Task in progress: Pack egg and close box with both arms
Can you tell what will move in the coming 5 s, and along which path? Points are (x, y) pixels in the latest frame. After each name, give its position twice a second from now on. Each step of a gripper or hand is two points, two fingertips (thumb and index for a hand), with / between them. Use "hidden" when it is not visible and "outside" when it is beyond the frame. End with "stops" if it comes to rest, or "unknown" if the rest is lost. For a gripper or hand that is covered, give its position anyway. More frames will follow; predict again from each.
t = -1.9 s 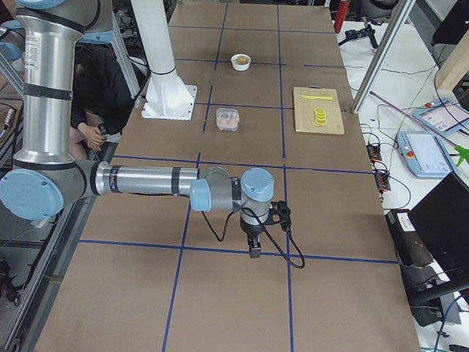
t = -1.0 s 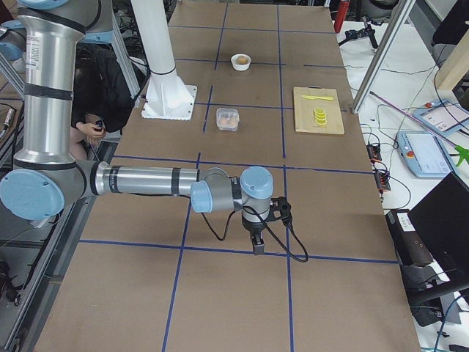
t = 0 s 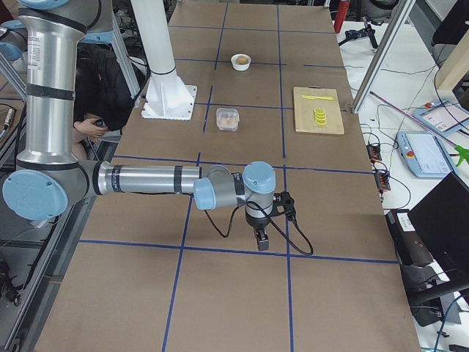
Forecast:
human hand: (101, 127)/(107, 130) (101, 125)/(107, 130) (100, 124)/(108, 130) (99, 124)/(107, 131) (98, 126)/(106, 132) (97, 131)/(103, 139) (97, 134)/(101, 142) (98, 131)/(103, 138) (98, 128)/(104, 134) stops
robot's left gripper: outside (280, 7)/(272, 12) (268, 23)/(261, 27) (250, 46)/(247, 48) (242, 55)/(241, 58) (241, 55)/(239, 59) (240, 57)/(238, 61) (239, 60)/(237, 64) stops

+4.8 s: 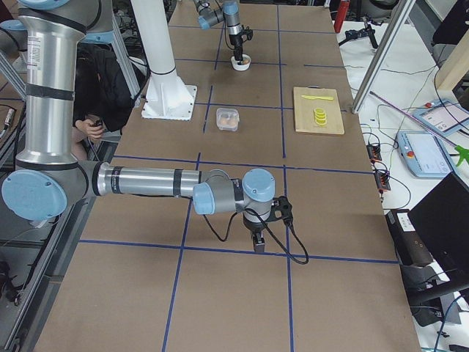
human hand: (97, 125)/(103, 128) (97, 127)/(104, 132) (98, 129)/(104, 136) stops

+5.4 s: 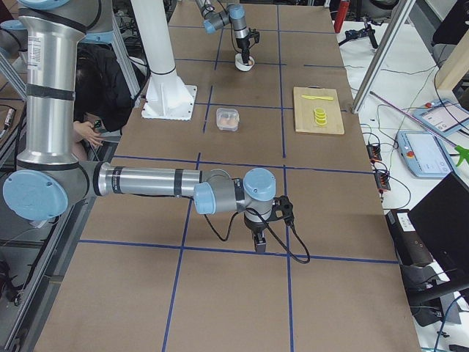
brown egg: (246, 62) (247, 62) (247, 62) (248, 63) (250, 64) (242, 79) (234, 95) (228, 105) (226, 107) (226, 109) (225, 112)
robot's left gripper: (247, 64)/(246, 69) (247, 64)/(246, 69) (248, 62)/(246, 66) (247, 58)/(245, 61) (249, 65)/(247, 65) (237, 83)/(235, 80) (231, 100)/(229, 97) (226, 109)/(225, 107) stops

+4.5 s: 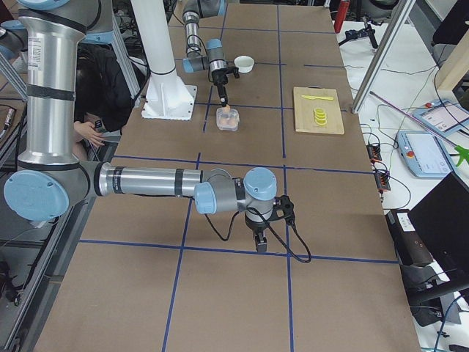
robot's left gripper: (225, 110)/(223, 108) (225, 110)/(223, 107) (228, 102)/(225, 99) (246, 82)/(242, 82) (271, 46)/(265, 52) (283, 7)/(274, 15) outside outside outside outside outside
robot's right gripper: (253, 223)/(259, 247) (253, 223)/(259, 247) (253, 223)/(259, 247) (252, 224)/(258, 248) (256, 219)/(259, 243) (258, 214)/(261, 238) (257, 207)/(259, 232) (259, 187)/(265, 209) (252, 170)/(254, 182) (241, 150)/(241, 150) (241, 116)/(241, 116)

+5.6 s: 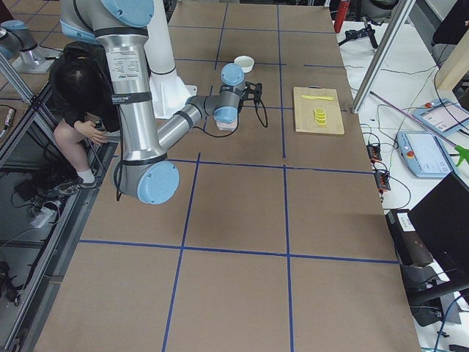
robot's right gripper: (240, 106)/(240, 106) (241, 112)/(241, 112) (235, 123)/(235, 123) (235, 118)/(235, 118) (235, 115)/(235, 115) (238, 130)/(238, 130) (249, 172)/(249, 172) (257, 232)/(257, 233) (246, 246)/(248, 262) (241, 243)/(242, 269) (243, 232)/(243, 258)

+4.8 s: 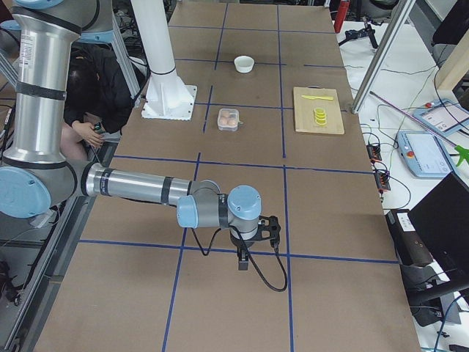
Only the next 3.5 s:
robot's right gripper: (242, 238)/(243, 264) (243, 230)/(243, 255) (245, 228)/(245, 254) stops

